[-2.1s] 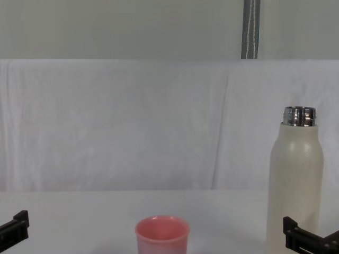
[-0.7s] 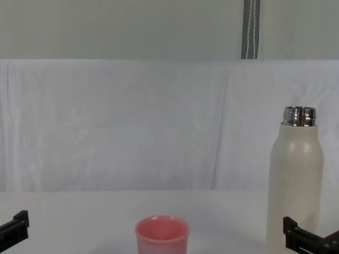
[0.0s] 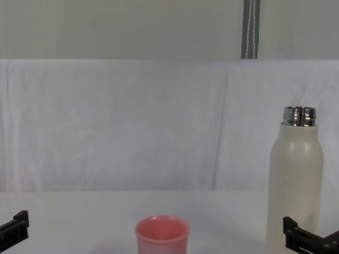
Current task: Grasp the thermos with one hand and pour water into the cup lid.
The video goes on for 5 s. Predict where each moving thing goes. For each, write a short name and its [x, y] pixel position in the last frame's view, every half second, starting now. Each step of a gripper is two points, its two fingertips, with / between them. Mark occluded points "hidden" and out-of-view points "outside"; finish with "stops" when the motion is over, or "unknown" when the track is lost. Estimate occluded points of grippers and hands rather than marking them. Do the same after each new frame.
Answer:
robot's right gripper: [284, 217]/outside [284, 217]/outside [283, 216]/[338, 207] [284, 216]/[336, 212] [286, 218]/[335, 220] [278, 221]/[324, 220] [279, 221]/[324, 218] [277, 216]/[321, 213] [271, 208]/[314, 206] [265, 206]/[307, 203] [264, 204]/[305, 202]

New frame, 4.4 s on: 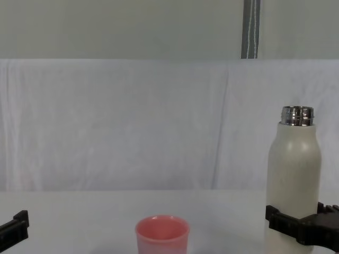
cream thermos with steel neck: [293, 189] [293, 189] [294, 188] [294, 188] [294, 188] [291, 187] [287, 185] [282, 187] [277, 192] [275, 194] [273, 194]
robot's right gripper: [266, 206]/[308, 203] [264, 204]/[305, 202] [265, 204]/[305, 202] [265, 204]/[305, 202] [266, 204]/[306, 201] [266, 206]/[306, 197] [267, 206]/[305, 184] [266, 212]/[299, 179] [268, 217]/[296, 177] [271, 217]/[297, 175] [271, 219]/[294, 174]

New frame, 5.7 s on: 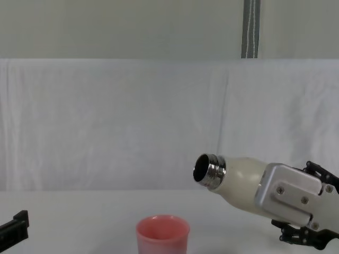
cream thermos with steel neck: [271, 192] [267, 194] [264, 197] [262, 199] [261, 198] [260, 197] [259, 196] [258, 195] [257, 194] [256, 191] [256, 191]
robot's right gripper: [272, 217]/[291, 171] [268, 217]/[285, 170] [265, 221]/[281, 173] [265, 222]/[278, 173] [266, 221]/[277, 172] [264, 217]/[274, 168] [264, 216]/[272, 167] [264, 214]/[272, 165] [262, 213]/[269, 164] [261, 209]/[267, 161] [261, 209]/[267, 160]

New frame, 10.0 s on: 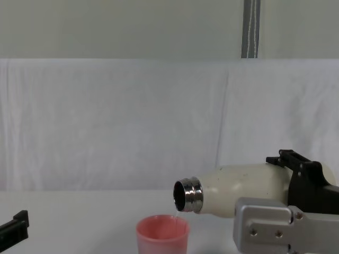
cream thermos with steel neck: [257, 190] [257, 190] [257, 190] [255, 188] [254, 183] [264, 167] [277, 155] [286, 151] [291, 151] [296, 150] [296, 154]
robot's right gripper: [262, 208]/[268, 159] [263, 208]/[268, 159] [263, 208]/[269, 159] [258, 209]/[266, 160] [254, 208]/[270, 160] [257, 195]/[284, 154] [259, 180]/[294, 150] [264, 176]/[302, 152] [267, 178]/[307, 156] [269, 172]/[310, 157] [267, 174]/[308, 163]

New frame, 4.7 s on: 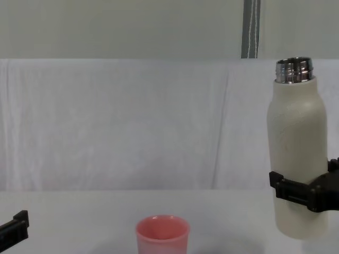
cream thermos with steel neck: [298, 150] [294, 157] [291, 161] [290, 164] [289, 170] [287, 174] [291, 180] [295, 185] [297, 188] [295, 190] [294, 190]
robot's right gripper: [270, 172]/[311, 159] [264, 177]/[304, 167] [263, 181]/[303, 175] [259, 180]/[298, 176] [258, 189]/[296, 185] [256, 193]/[294, 189] [260, 201]/[299, 196] [265, 205]/[304, 201] [267, 207]/[306, 204] [265, 208]/[304, 205] [264, 210]/[302, 206]

